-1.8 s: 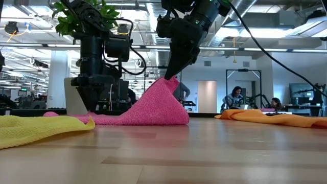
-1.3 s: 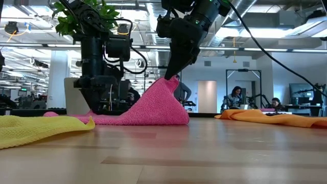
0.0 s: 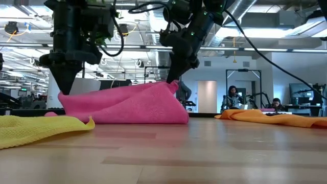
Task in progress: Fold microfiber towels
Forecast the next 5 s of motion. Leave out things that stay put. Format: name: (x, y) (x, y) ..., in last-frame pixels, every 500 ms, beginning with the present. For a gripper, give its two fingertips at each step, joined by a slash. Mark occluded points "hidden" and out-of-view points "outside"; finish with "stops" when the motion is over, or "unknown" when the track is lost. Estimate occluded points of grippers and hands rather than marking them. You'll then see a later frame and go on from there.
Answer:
pink microfiber towel: (128, 106) (126, 110) (124, 114) (123, 118) (123, 118) (122, 118) (126, 115) (141, 112) (157, 111) (162, 111) (163, 112)
robot's left gripper: (66, 95)/(66, 95) (71, 98)/(72, 98) (79, 91)/(84, 92) (82, 75)/(81, 73) (64, 102)/(58, 102) (60, 125)/(52, 129) (72, 108)/(72, 109) (125, 91)/(125, 91) (160, 85)/(160, 85) (169, 90)/(169, 90) (170, 89)/(169, 90)
robot's right gripper: (168, 83)/(168, 83) (169, 85)/(171, 86) (169, 83)/(172, 84) (173, 63)/(172, 66) (171, 45)/(169, 50) (171, 47)/(169, 51) (176, 50)/(174, 54) (190, 36)/(188, 40) (200, 34)/(197, 39) (204, 32)/(202, 37) (204, 32)/(202, 37)

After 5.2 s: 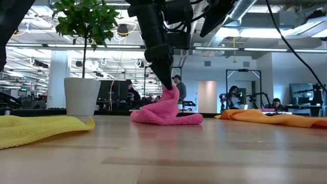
robot's left gripper: (170, 89)/(170, 90) (165, 73)/(165, 73) (146, 28)/(149, 25) (138, 17)/(141, 13) (138, 17)/(142, 13) (138, 17)/(142, 13) (138, 17)/(142, 12) (138, 16)/(142, 12) (137, 17)/(140, 12) (132, 11)/(135, 6) (128, 7)/(131, 2)
robot's right gripper: (204, 32)/(202, 37) (209, 32)/(206, 37) (180, 65)/(176, 66) (161, 110)/(159, 105) (165, 111)/(164, 105) (169, 115)/(167, 110) (180, 116)/(180, 110) (184, 118)/(185, 112) (181, 81)/(179, 78) (187, 93)/(177, 89) (199, 98)/(185, 94)

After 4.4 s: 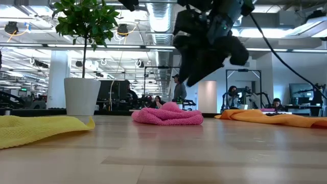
pink microfiber towel: (168, 116) (168, 116) (168, 116) (168, 116) (168, 116) (170, 116) (183, 115) (233, 104) (296, 99) hidden hidden
robot's left gripper: (134, 12)/(137, 6) (129, 8)/(131, 2) (128, 7)/(130, 2) (126, 8)/(128, 3) (126, 8)/(128, 3) (126, 8)/(128, 3) (126, 8)/(128, 3) (129, 7)/(131, 1) (134, 4)/outside outside outside
robot's right gripper: (187, 87)/(177, 84) (198, 98)/(184, 94) (190, 110)/(178, 104) (184, 118)/(175, 110) (186, 121)/(178, 115) (188, 130)/(179, 124) (201, 126)/(200, 125) (246, 85)/(246, 85) outside outside outside

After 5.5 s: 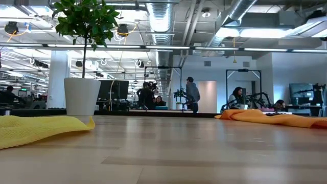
yellow microfiber towel: (33, 128) (33, 128) (33, 128) (33, 128) (33, 128) (33, 128) (33, 128) (39, 129) (49, 129) (61, 128) (63, 127)
robot's left gripper: outside outside outside outside outside (41, 26)/(41, 8) (33, 105)/(33, 99) (47, 129)/(46, 128) (99, 126)/(102, 126) (131, 116)/(135, 117) (123, 95)/(129, 90)

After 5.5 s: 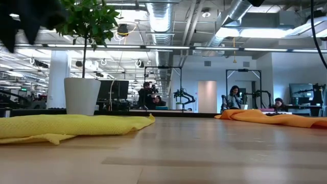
yellow microfiber towel: (63, 127) (63, 127) (63, 127) (63, 128) (62, 128) (59, 127) (55, 124) stops
robot's left gripper: (14, 52)/(31, 45) outside outside outside outside outside outside outside stops
robot's right gripper: outside outside outside outside outside outside/(233, 11) (212, 16)/(194, 21) (194, 62)/(165, 57) (134, 104)/(111, 82) (108, 124)/(87, 95) (109, 154)/(89, 125)

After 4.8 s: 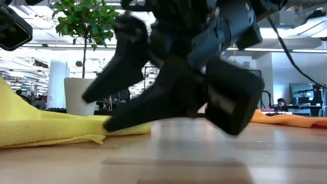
yellow microfiber towel: (55, 124) (54, 124) (54, 123) (59, 129) (62, 130) (60, 130) (60, 131) (61, 132) (61, 132) (63, 132) (68, 132)
robot's left gripper: outside outside outside outside (12, 72)/(12, 72) (6, 44)/(6, 44) outside outside outside (61, 115)/(73, 109) (97, 129)/(107, 124)
robot's right gripper: (108, 134)/(86, 103) (108, 150)/(96, 132) (110, 149)/(107, 145) (137, 134)/(136, 134) (177, 79)/(177, 79) (182, 71)/(181, 71) (178, 75)/(177, 75) (178, 70)/(175, 71) (170, 46)/(167, 48) (173, 2)/(170, 7) outside

